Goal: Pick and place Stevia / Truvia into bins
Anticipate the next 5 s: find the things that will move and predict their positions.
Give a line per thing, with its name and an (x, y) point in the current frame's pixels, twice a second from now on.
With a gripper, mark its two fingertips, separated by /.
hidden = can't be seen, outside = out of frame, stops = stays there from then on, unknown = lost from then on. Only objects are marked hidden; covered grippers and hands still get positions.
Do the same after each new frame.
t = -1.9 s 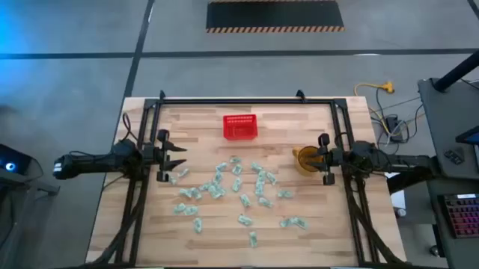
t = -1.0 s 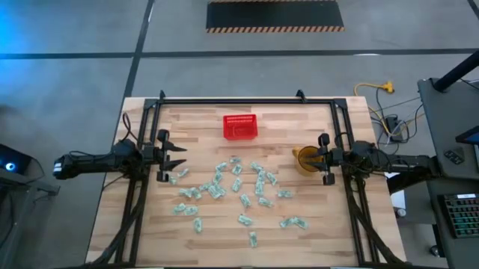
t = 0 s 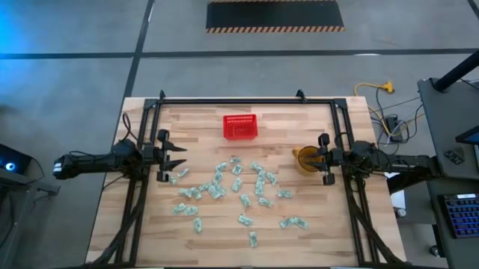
robot's left gripper: (189, 151)/(188, 159) (189, 151)/(188, 159) (189, 151)/(188, 159) (189, 151)/(188, 159) (184, 147)/(184, 156) (176, 143)/(176, 151) (187, 151)/(186, 159) (194, 166)/(191, 174) (210, 166)/(208, 174) (224, 154)/(225, 161) (220, 159)/(222, 166)
robot's right gripper: (303, 162)/(303, 158) (303, 162)/(303, 158) (303, 162)/(303, 159) (303, 162)/(302, 158) (303, 162)/(303, 158) (304, 160)/(304, 157) (307, 158)/(306, 154) (308, 161)/(307, 158) (313, 167)/(312, 164) (310, 166)/(309, 163) (299, 168)/(298, 165)

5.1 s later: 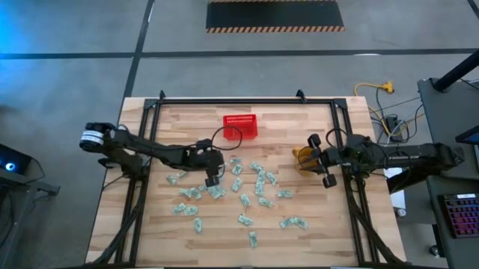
green sweetener packet: (222, 167) hidden hidden hidden (233, 137) (234, 127) (235, 126) (236, 129) stops
robot's left gripper: (221, 159)/(222, 166) (222, 161)/(223, 167) (222, 166)/(222, 166) (223, 161)/(223, 161) (232, 140)/(232, 140) (233, 125)/(233, 125) (233, 125)/(233, 125) (232, 121)/(234, 127) (224, 126)/(226, 134) (223, 140)/(224, 149) (216, 149)/(217, 157)
robot's right gripper: (298, 169)/(297, 165) (297, 168)/(296, 165) (297, 168)/(296, 165) (291, 173)/(289, 170) (270, 179)/(269, 176) (253, 177)/(252, 174) (254, 173)/(254, 170) (255, 170)/(255, 167) (256, 169)/(257, 163) (258, 168)/(258, 168) (250, 159)/(250, 159)

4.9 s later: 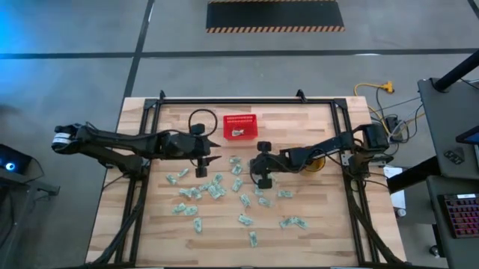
green sweetener packet: (252, 164) (250, 148) (247, 131) stops
green sweetener packet: (235, 160) (235, 160) (235, 160) (235, 160) (235, 160) (235, 160) (235, 160) hidden hidden (233, 130) (233, 130)
robot's left gripper: (219, 146)/(219, 154) (209, 158)/(210, 165) (209, 157)/(210, 165) (218, 160)/(219, 168) (234, 159)/(235, 166) (234, 156)/(235, 163) (233, 160)/(233, 160) (232, 134)/(232, 134) (228, 121)/(228, 121) (229, 117)/(231, 123) (225, 116)/(228, 123)
robot's right gripper: (252, 164)/(252, 164) (247, 134)/(247, 134) (248, 126)/(249, 124) (251, 143)/(251, 136) (264, 169)/(263, 164) (273, 176)/(271, 170) (271, 175)/(270, 171) (274, 176)/(273, 173) (272, 180)/(272, 176) (267, 182)/(267, 177) (271, 178)/(271, 172)

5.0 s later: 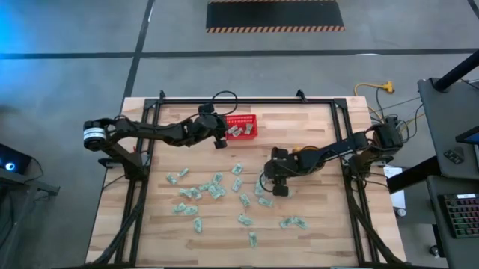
green sweetener packet: hidden hidden hidden hidden (252, 135) (253, 127) stops
robot's left gripper: (225, 116)/(228, 123) (224, 117)/(227, 124) (224, 118)/(226, 125) (223, 123)/(225, 130) (223, 139)/(224, 146) (222, 146)/(223, 153) (217, 153)/(218, 160) (218, 166)/(219, 173) (219, 173)/(220, 179) (216, 173)/(217, 176) (220, 172)/(220, 174)
robot's right gripper: (271, 178)/(271, 172) (271, 178)/(271, 174) (271, 175)/(271, 175) (268, 164)/(268, 164) (250, 134)/(250, 134) (252, 120)/(252, 119) (251, 125)/(253, 120) (261, 143)/(262, 138) (269, 162)/(269, 157) stops

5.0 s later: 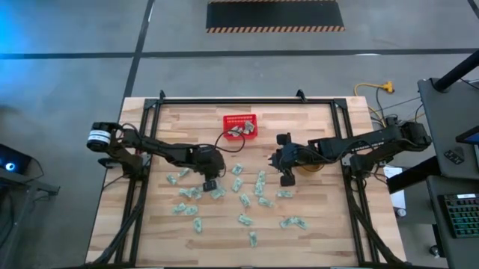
green sweetener packet: hidden (213, 178) (212, 177) (214, 169) (222, 150) (230, 130) (231, 126) stops
robot's left gripper: (220, 172)/(220, 174) (211, 172)/(213, 178) (209, 173)/(211, 178) (213, 171)/(213, 172) (230, 139)/(230, 140) (227, 116)/(227, 116) (232, 117)/(233, 119) (231, 125)/(232, 129) (229, 136)/(229, 140) stops
robot's right gripper: (269, 164)/(269, 161) (270, 164)/(269, 161) (270, 164)/(270, 161) (270, 164)/(270, 161) (269, 164)/(269, 161) (268, 163)/(268, 161) (267, 163)/(267, 161) (265, 178)/(265, 175) stops

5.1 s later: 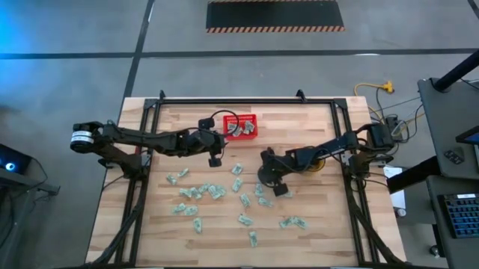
robot's left gripper: (226, 137)/(227, 141) (223, 138)/(224, 142) (221, 139)/(222, 143) (221, 139)/(222, 143) (219, 157)/(219, 161) (220, 173)/(220, 177) (224, 185)/(223, 189) (223, 189)/(222, 192) (223, 188)/(223, 188) (232, 156)/(232, 156) (236, 123)/(236, 123)
robot's right gripper: (263, 178)/(263, 176) (254, 157)/(254, 157) (249, 124)/(249, 124) (249, 123)/(250, 121) (255, 136)/(255, 131) (264, 166)/(263, 161) (267, 180)/(266, 176) (269, 184)/(267, 181) stops

